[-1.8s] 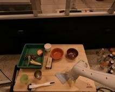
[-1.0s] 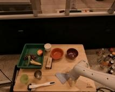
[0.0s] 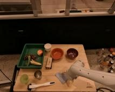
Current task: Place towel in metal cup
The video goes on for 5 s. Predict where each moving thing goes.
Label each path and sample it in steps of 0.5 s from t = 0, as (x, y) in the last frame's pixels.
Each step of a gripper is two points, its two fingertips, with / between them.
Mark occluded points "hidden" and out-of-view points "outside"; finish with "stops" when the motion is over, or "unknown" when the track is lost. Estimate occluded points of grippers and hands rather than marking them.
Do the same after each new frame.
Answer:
light blue towel: (62, 78) (61, 76) (59, 75) (58, 74) (56, 73) (54, 72) (53, 70) (51, 70) (50, 70) (49, 70) (48, 70)
robot's right gripper: (69, 86)/(63, 74) (67, 83)/(64, 75) (66, 79)/(65, 78) (64, 76)/(64, 76) (63, 73)/(62, 72) (61, 70)/(61, 70) (58, 70)/(58, 69) (57, 69)/(56, 68) (55, 68)/(54, 68) (54, 68)/(53, 68) (52, 69)/(51, 68)

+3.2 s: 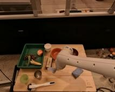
light blue towel: (52, 70) (51, 70) (50, 70) (48, 70) (47, 70) (46, 71) (44, 71) (43, 71) (42, 71) (41, 71) (39, 71)
robot's right gripper: (58, 69)/(57, 69) (56, 69)/(55, 68) (54, 68)/(54, 68) (53, 69)/(52, 68) (51, 69)/(51, 68) (50, 69)/(49, 68) (48, 69)/(47, 68) (47, 69)/(46, 68) (46, 69)/(46, 68) (46, 69)/(45, 68) (45, 69)/(44, 68)

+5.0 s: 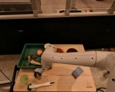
light blue towel: (39, 71) (39, 71) (39, 71) (38, 72) (38, 72) (38, 72) (38, 72) (37, 72) (37, 72) stops
robot's right gripper: (45, 69)/(44, 68) (44, 69)/(43, 68) (43, 69)/(43, 69) (43, 70)/(42, 69) (42, 70)/(42, 69) (42, 70)/(41, 69) (42, 70)/(41, 69) (42, 70)/(41, 70) (42, 70)/(41, 70) stops

